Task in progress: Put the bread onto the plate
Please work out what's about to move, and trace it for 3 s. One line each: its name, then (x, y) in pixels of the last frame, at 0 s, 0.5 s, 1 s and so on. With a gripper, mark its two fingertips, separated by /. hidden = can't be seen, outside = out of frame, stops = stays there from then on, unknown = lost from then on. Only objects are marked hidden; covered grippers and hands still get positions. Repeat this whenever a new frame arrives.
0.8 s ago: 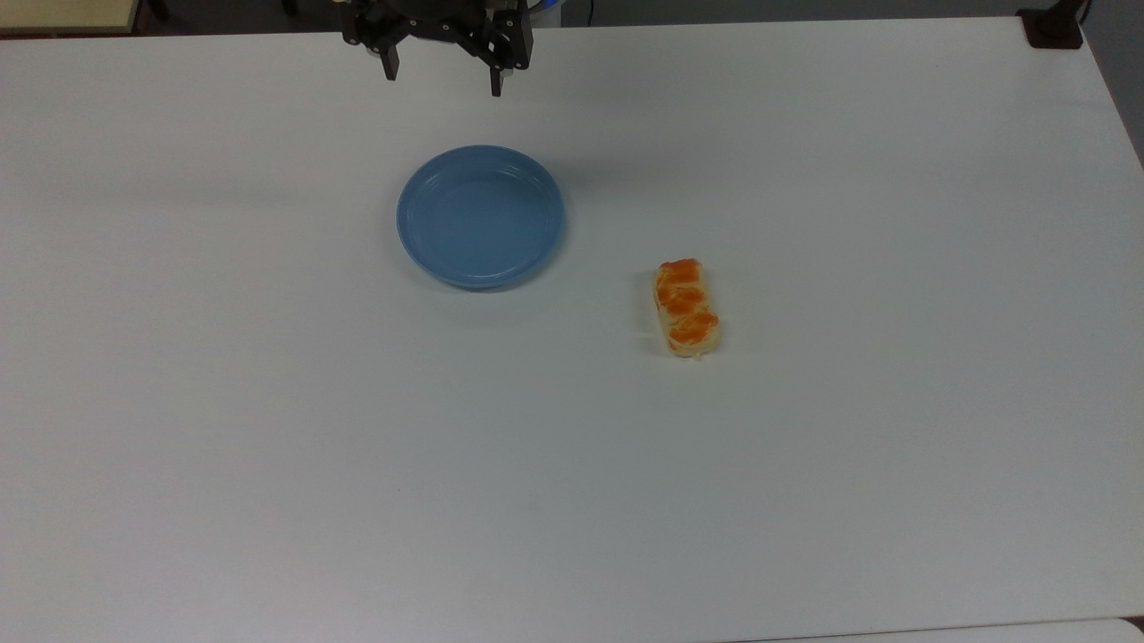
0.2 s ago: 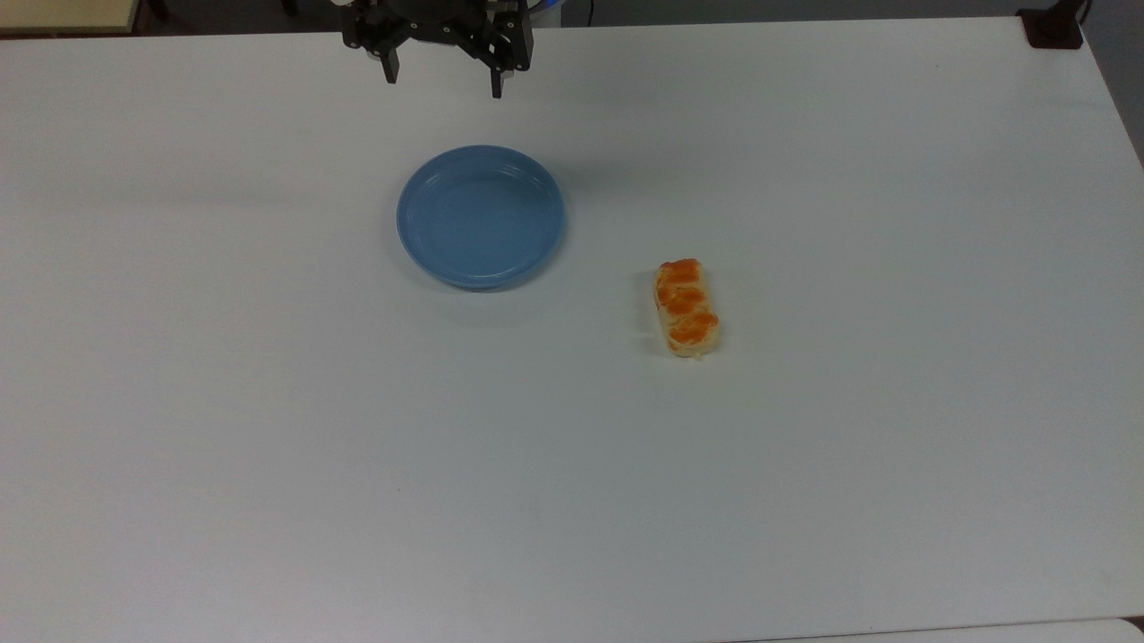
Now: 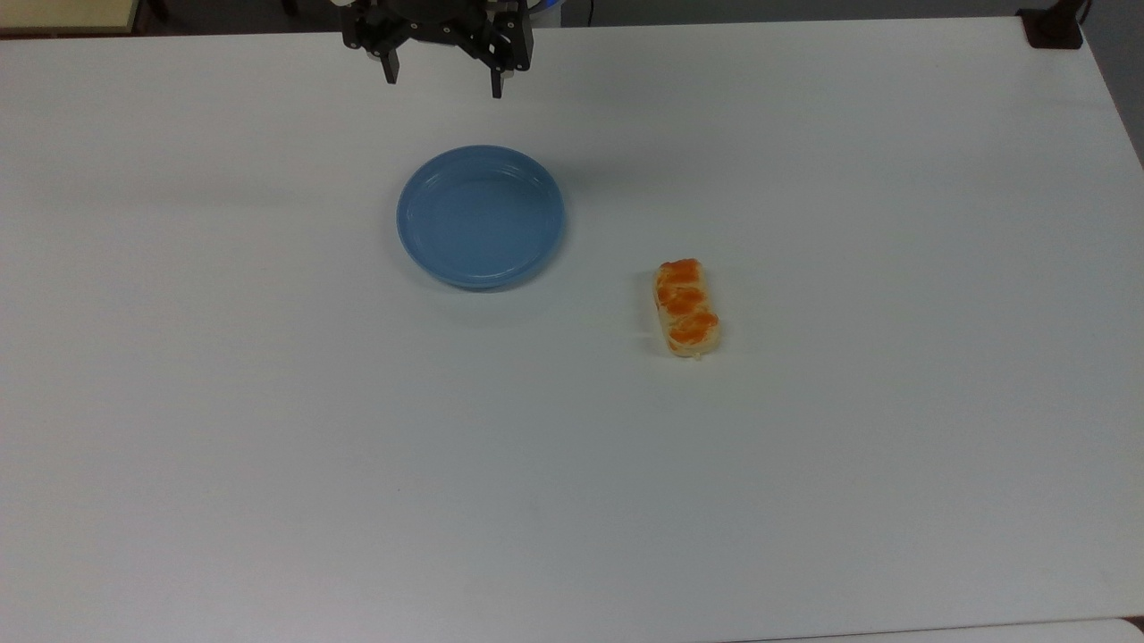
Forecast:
golden bread roll: (686, 307) (686, 307) (686, 307) (686, 307) (683, 312) (562, 231) (509, 214)
gripper: (400, 88)/(495, 99) (421, 100)/(515, 109) (591, 222)/(679, 219) (665, 307)/(745, 309) (680, 336)/(720, 338) (556, 250)/(591, 249) (497, 237)/(530, 236)

